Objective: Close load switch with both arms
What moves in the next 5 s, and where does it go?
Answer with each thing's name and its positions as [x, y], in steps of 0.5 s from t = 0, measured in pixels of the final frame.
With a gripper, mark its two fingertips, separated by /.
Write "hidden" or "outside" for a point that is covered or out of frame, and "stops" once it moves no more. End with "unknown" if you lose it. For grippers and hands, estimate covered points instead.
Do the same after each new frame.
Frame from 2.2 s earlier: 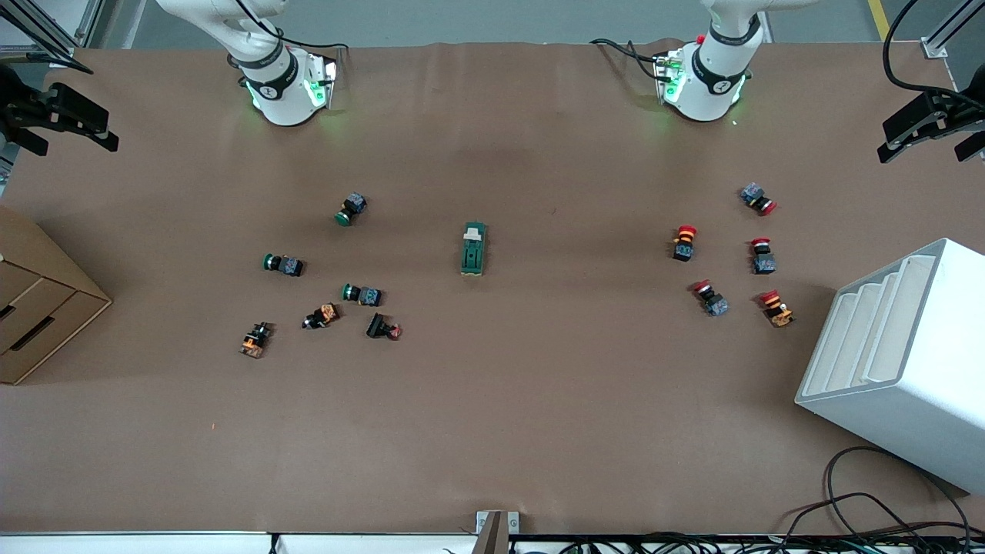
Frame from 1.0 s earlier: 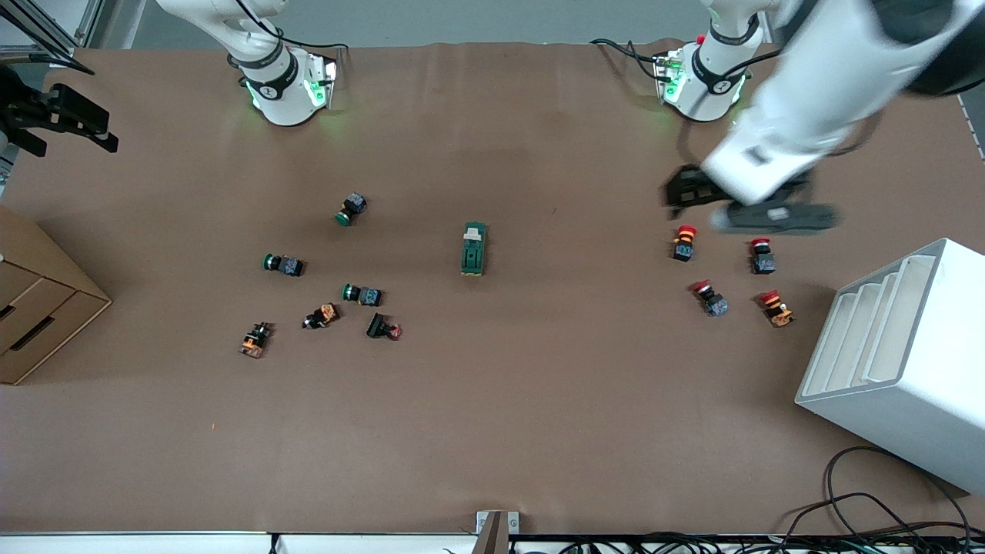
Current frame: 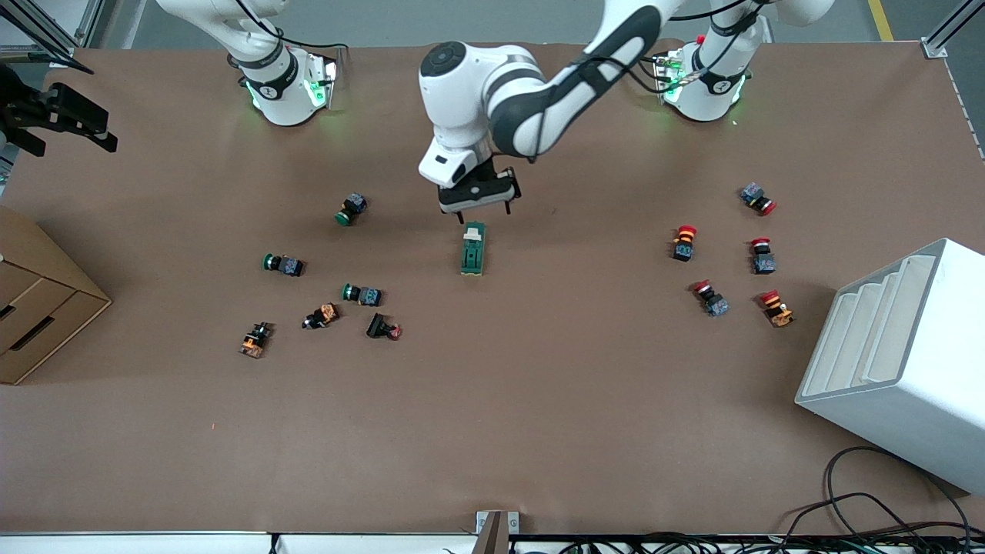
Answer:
robot's right gripper: [46, 150]/[113, 146] [49, 192]/[113, 191] [73, 236]/[133, 236] [142, 225]/[192, 245] [296, 216]/[327, 255] [416, 224]/[423, 267] [446, 237]/[449, 278] [466, 222]/[470, 260] [471, 221]/[476, 257] [472, 227]/[478, 262] [471, 236]/[476, 271]

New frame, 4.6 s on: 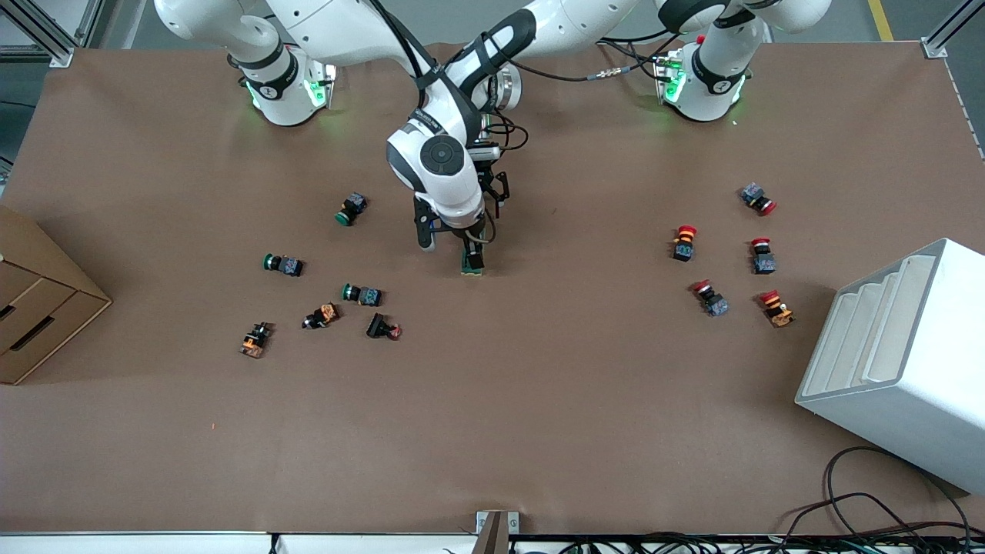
robot's left gripper: [460, 220]/[497, 218] [461, 220]/[498, 218] [461, 220]/[498, 218] [461, 220]/[498, 218] [461, 220]/[498, 218] [462, 220]/[498, 218] [459, 222]/[496, 219] [453, 222]/[491, 219] [455, 230]/[494, 223] [474, 264]/[515, 251] [511, 302]/[552, 285]
robot's right gripper: [472, 229]/[478, 263] [471, 240]/[476, 275] [467, 254]/[471, 290] [470, 264]/[473, 300] [469, 269]/[473, 304] [452, 282]/[457, 321] [347, 294]/[380, 327] [214, 292]/[264, 304] [102, 267]/[159, 275] [77, 259]/[136, 264] [86, 249]/[145, 251]

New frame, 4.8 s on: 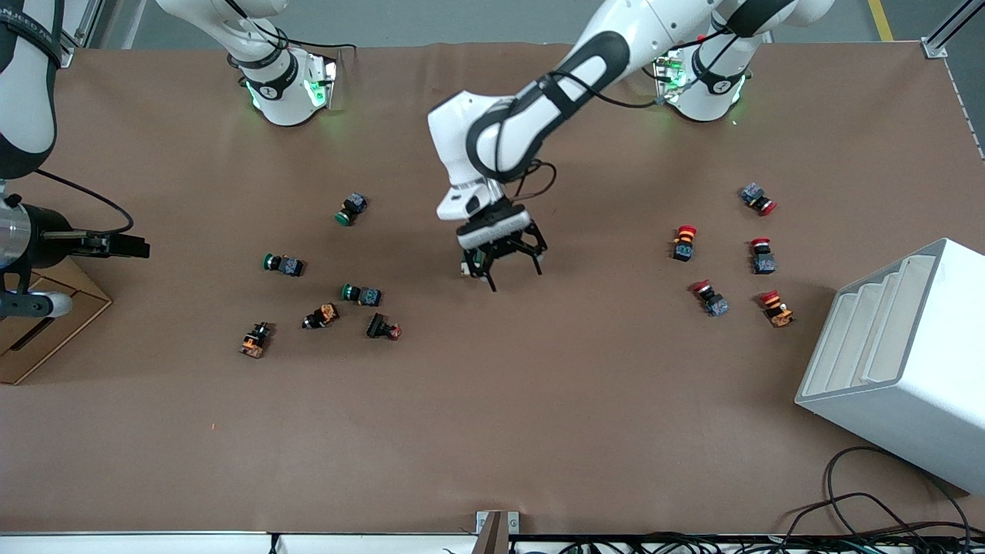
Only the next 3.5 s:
robot's left gripper: [495, 288]/[537, 272] [525, 320]/[568, 300] [592, 354]/[639, 332] [681, 347]/[738, 332] [813, 300]/[880, 295] [888, 197]/[960, 195] [874, 188]/[945, 187] [847, 178]/[919, 181]
robot's right gripper: [85, 248]/[144, 251] [69, 244]/[130, 246] [58, 205]/[122, 207] [51, 164]/[115, 165] [44, 152]/[109, 154] stops

